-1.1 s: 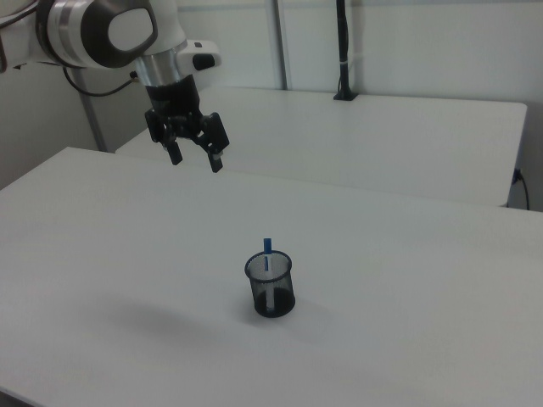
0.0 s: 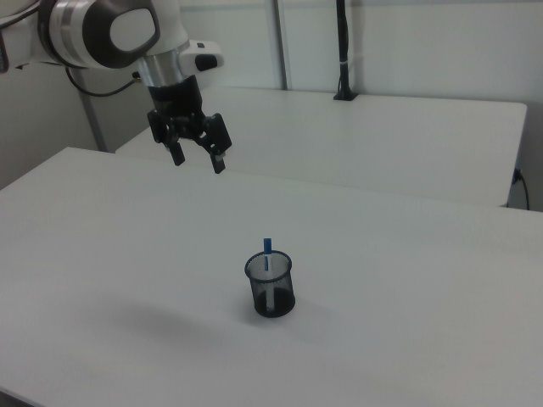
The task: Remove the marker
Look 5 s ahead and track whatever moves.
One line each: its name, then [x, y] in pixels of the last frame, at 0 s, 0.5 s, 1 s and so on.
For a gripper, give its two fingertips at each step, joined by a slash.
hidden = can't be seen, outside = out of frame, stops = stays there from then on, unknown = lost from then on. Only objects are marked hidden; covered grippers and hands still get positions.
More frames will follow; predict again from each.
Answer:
blue and white marker: [269, 274] [269, 274] [269, 274] [269, 273] [267, 270] [247, 249] [227, 227] [191, 237] [148, 260] [147, 270] [155, 275]
gripper: [220, 170]/[183, 164] [248, 184]/[202, 183] [279, 210]/[233, 212] [292, 244]/[253, 244] [283, 250]/[262, 249] [276, 237]/[268, 236] [254, 204]/[246, 203] [198, 197]/[190, 196] [163, 237]/[157, 235] [166, 255]/[160, 253] [177, 261]/[165, 257]

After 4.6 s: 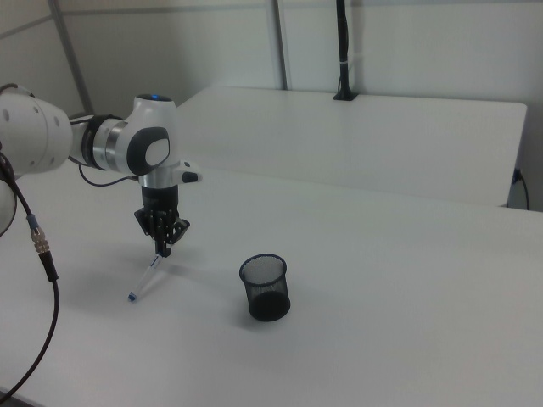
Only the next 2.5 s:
gripper: [168, 256]/[162, 254] [180, 259]/[163, 254] [185, 212]/[156, 205] [179, 172]/[150, 164] [185, 167]/[157, 158] [198, 165]/[166, 157]

